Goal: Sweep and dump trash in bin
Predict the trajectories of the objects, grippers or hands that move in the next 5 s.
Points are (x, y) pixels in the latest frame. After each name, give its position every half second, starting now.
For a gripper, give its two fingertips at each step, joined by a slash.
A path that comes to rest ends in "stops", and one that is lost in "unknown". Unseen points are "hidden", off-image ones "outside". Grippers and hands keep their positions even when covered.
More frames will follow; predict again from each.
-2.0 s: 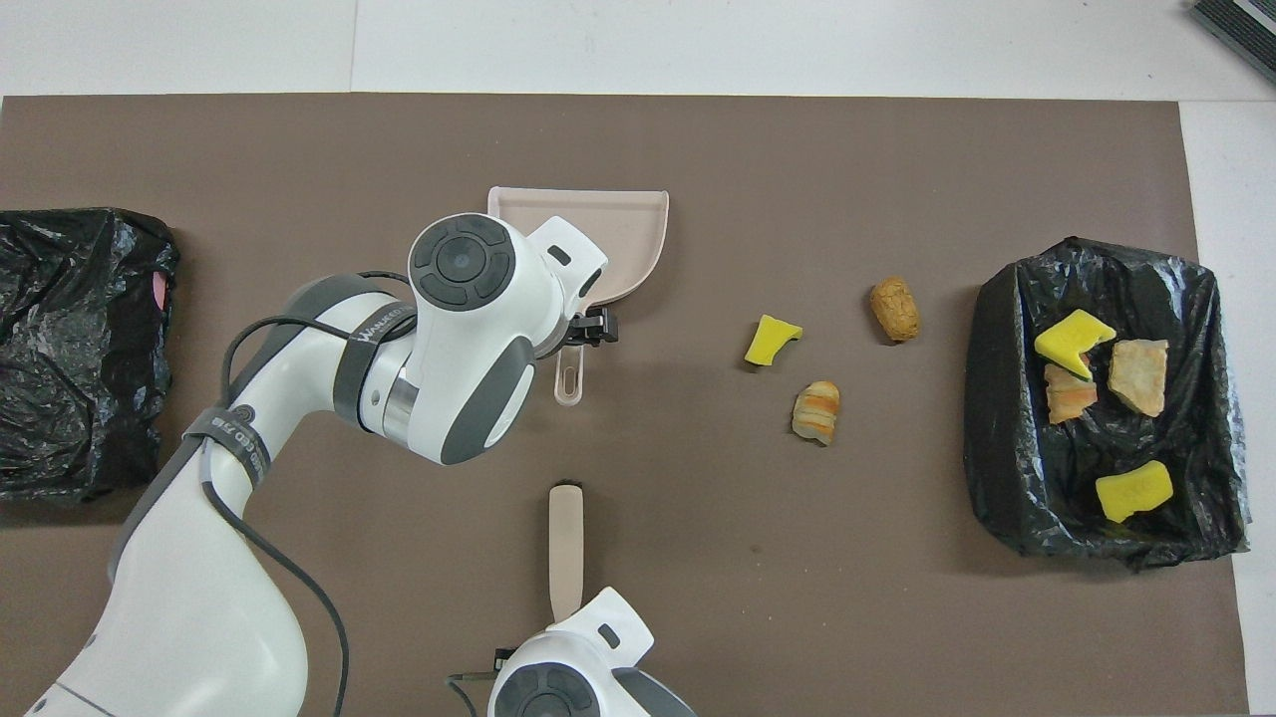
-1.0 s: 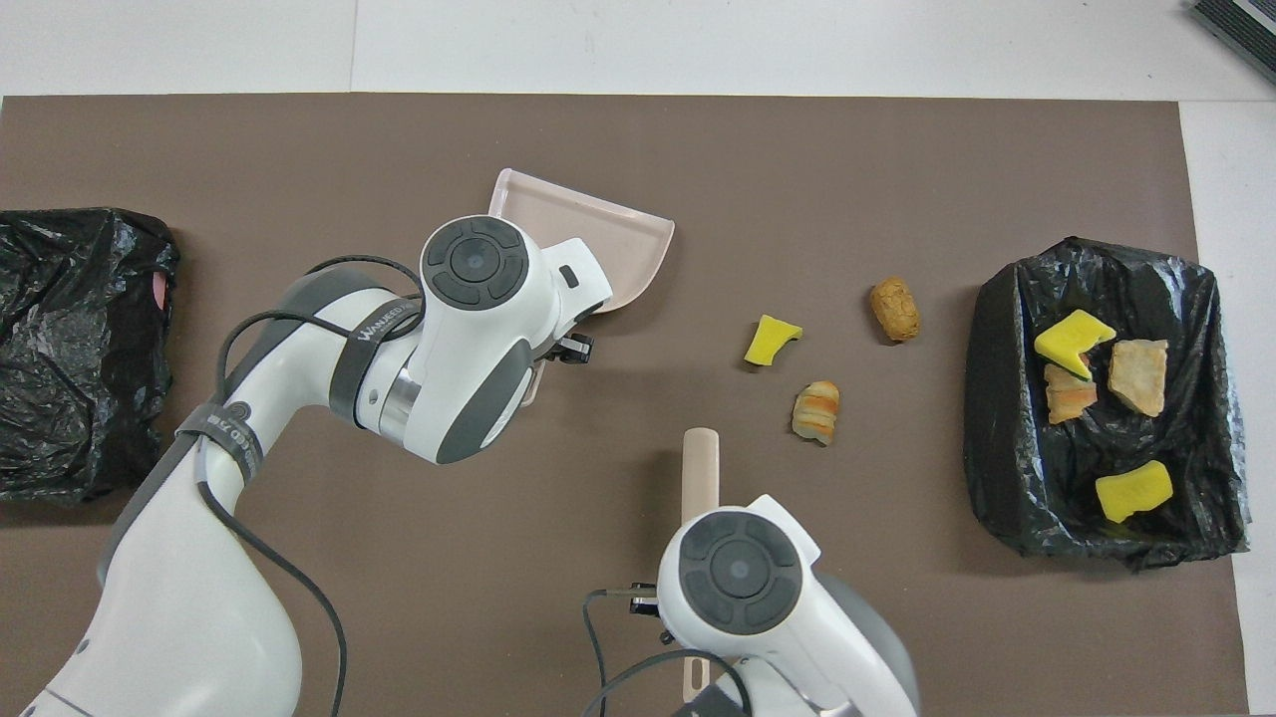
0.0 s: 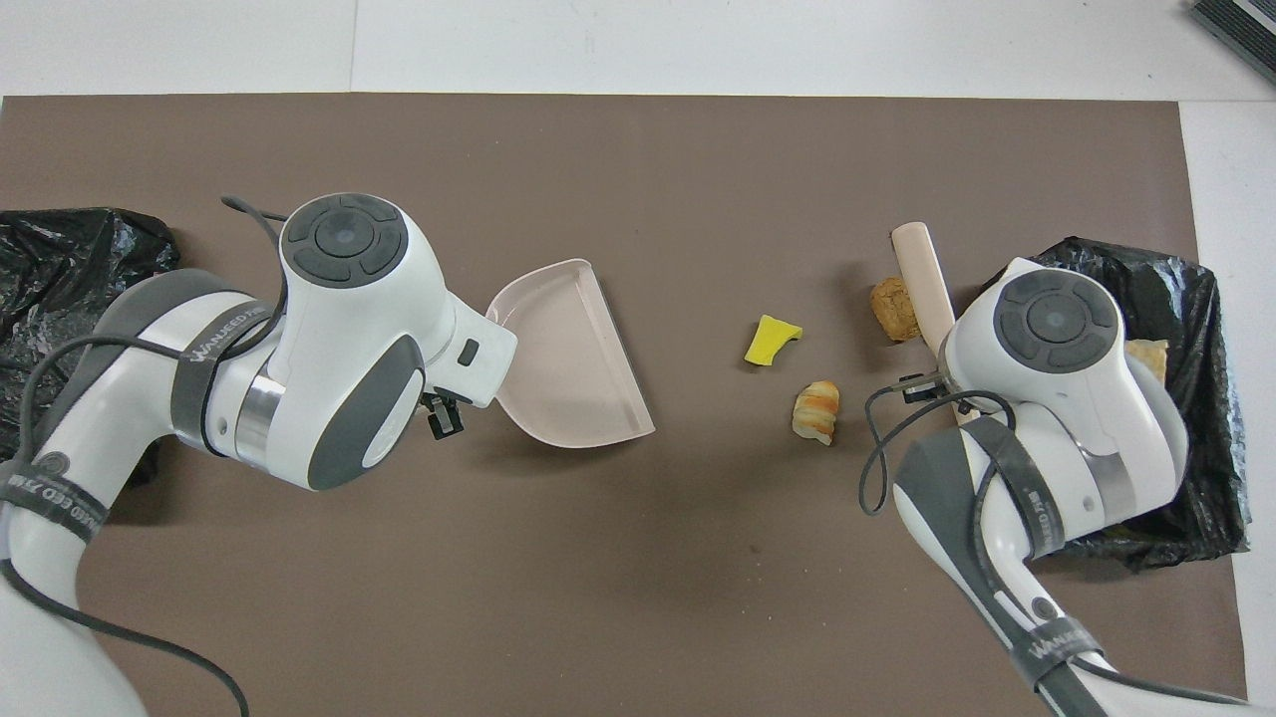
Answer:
beige dustpan: (550, 363) (550, 371) (549, 383) (555, 399) (556, 402) (556, 402) (556, 402) (556, 402) (555, 401) (551, 397) (547, 393)
beige hand brush: (945, 339) (938, 336) (882, 350) (726, 406) (637, 420) (731, 412) (831, 438) (863, 465) (769, 470) (680, 470) (624, 470)
yellow sponge piece: (772, 339) (772, 339) (762, 342) (646, 357) (553, 364) (540, 366) (540, 366) (540, 366) (539, 366) (535, 361) (531, 357)
brown bread nugget: (895, 309) (889, 311) (841, 327) (685, 380) (560, 415) (543, 434) (544, 436) (544, 436) (543, 434) (535, 424) (529, 417)
striped croissant piece: (815, 412) (815, 412) (815, 412) hidden hidden hidden hidden (803, 413) (726, 416) (631, 404) (571, 395)
robot's left gripper: (447, 405)/(437, 380) (449, 419)/(441, 394) (448, 431)/(440, 406) (450, 443)/(443, 418) (456, 450)/(449, 426) (456, 450)/(449, 426) (456, 450)/(449, 426) (456, 450)/(449, 426) (456, 450)/(449, 426) (456, 450)/(448, 426) (448, 446)/(437, 423)
robot's right gripper: (969, 387)/(947, 392) (973, 371)/(953, 379) (857, 412)/(838, 419) (756, 455)/(737, 460) (654, 478)/(635, 481) (731, 474)/(710, 476) (862, 470)/(841, 468) (884, 521)/(864, 518) (785, 522)/(765, 523) (659, 529)/(639, 531) (666, 530)/(646, 531)

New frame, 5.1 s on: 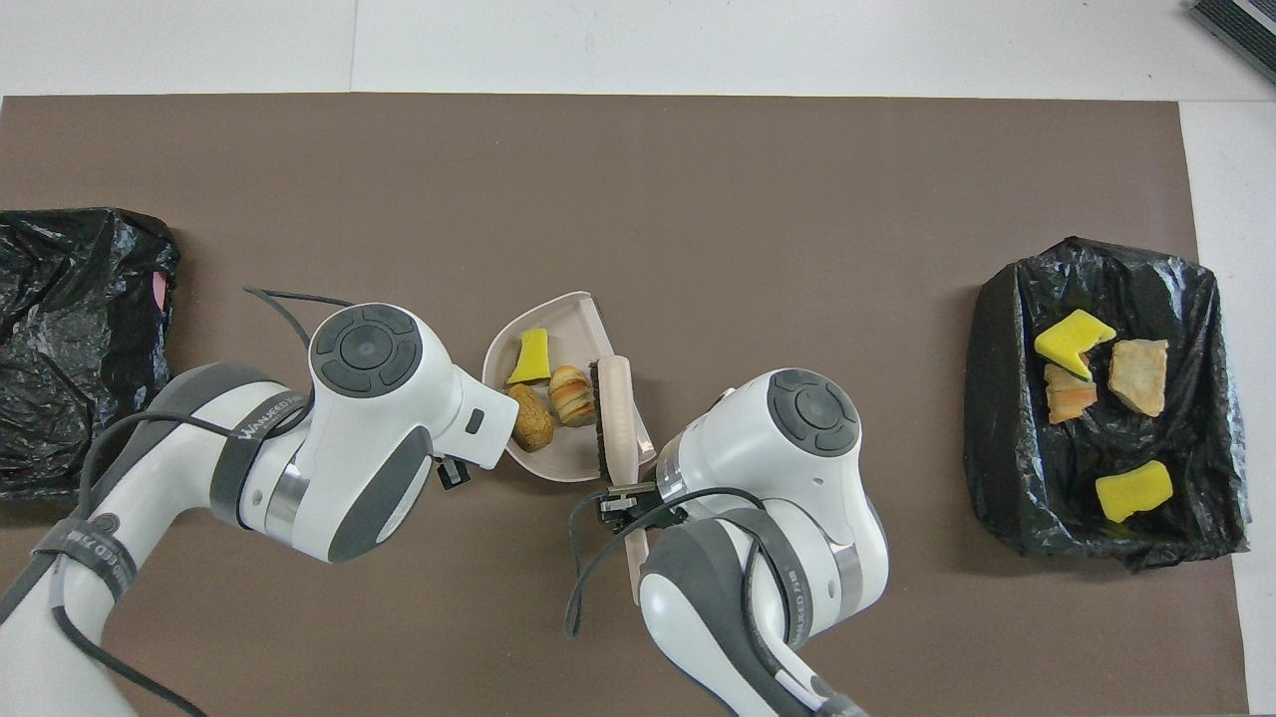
beige dustpan: (546, 392) (483, 338) (343, 302) (125, 332) (18, 384) hidden hidden hidden hidden hidden hidden
beige hand brush: (624, 470) (670, 506) (605, 582) (574, 593) stops
yellow sponge piece: (530, 356) (455, 302) (312, 269) (83, 305) hidden hidden hidden hidden hidden hidden (0, 339)
brown bread nugget: (528, 416) (463, 360) (332, 332) (108, 369) (12, 376) hidden (26, 382) stops
striped croissant piece: (570, 394) (507, 330) (376, 294) (159, 326) hidden (0, 366) (43, 331) (79, 302) stops
robot's left gripper: (444, 444)/(433, 421) (355, 396)/(336, 376) (156, 408)/(130, 392) outside outside outside outside outside outside outside outside
robot's right gripper: (687, 532)/(667, 533) (665, 610)/(641, 613) (599, 665)/(577, 666) (596, 659)/(548, 660) (683, 603)/(589, 612) (842, 487)/(741, 519) (1028, 397)/(924, 439) (1186, 352)/(1070, 373) (1244, 368)/(1125, 373) stops

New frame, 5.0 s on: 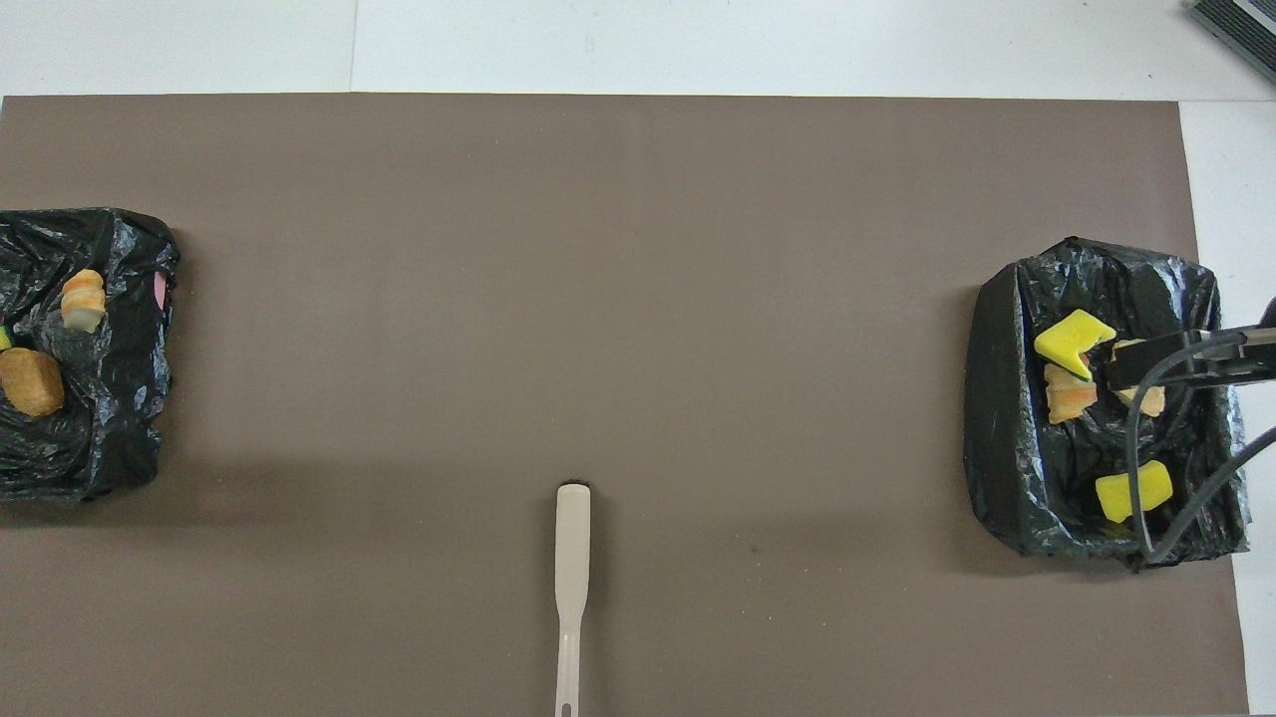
beige dustpan: hidden hidden (98, 299) (366, 295) (517, 264) (561, 255) (587, 273) stops
robot's left gripper: outside outside (63, 410)/(27, 393) (424, 389)/(392, 382) (552, 351)/(525, 351) (572, 345)/(546, 347) (594, 358)/(569, 358) (598, 349)/(534, 352) (466, 308)/(385, 325) (301, 331)/(210, 348) (163, 356)/(57, 359)

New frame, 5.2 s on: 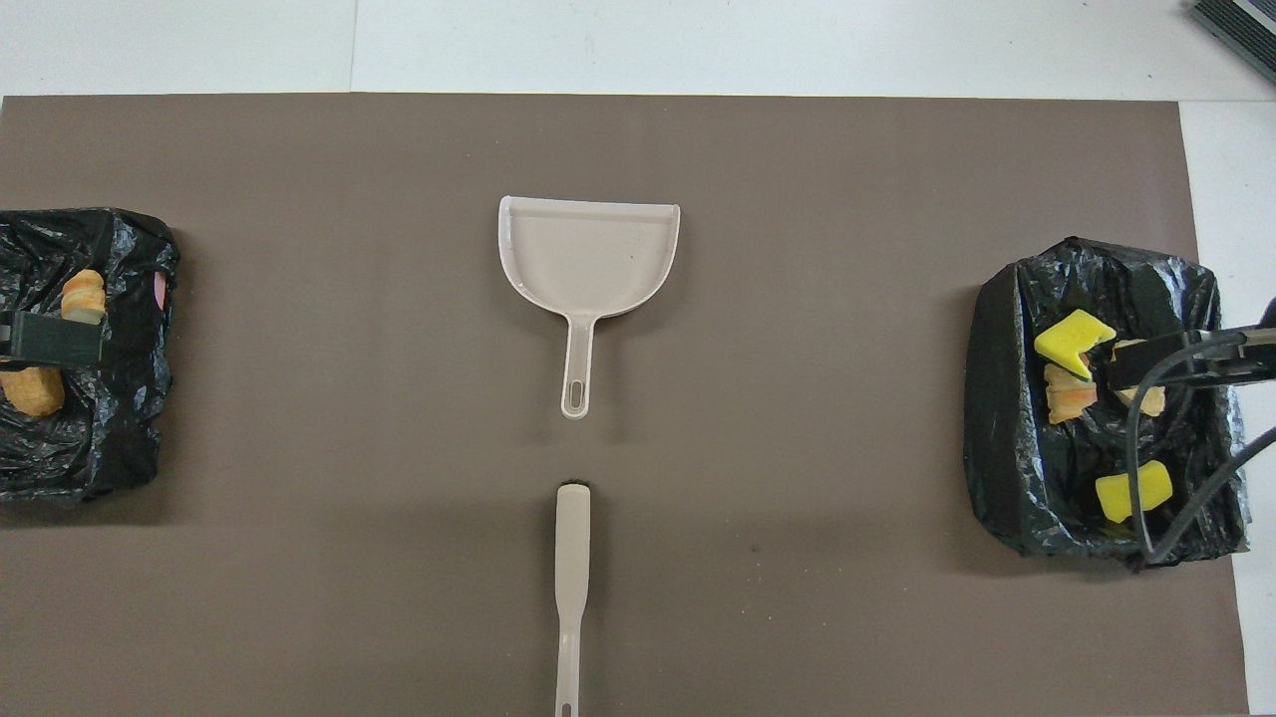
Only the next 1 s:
robot's left gripper: (105, 354)/outside (97, 353)/outside (72, 358)/outside

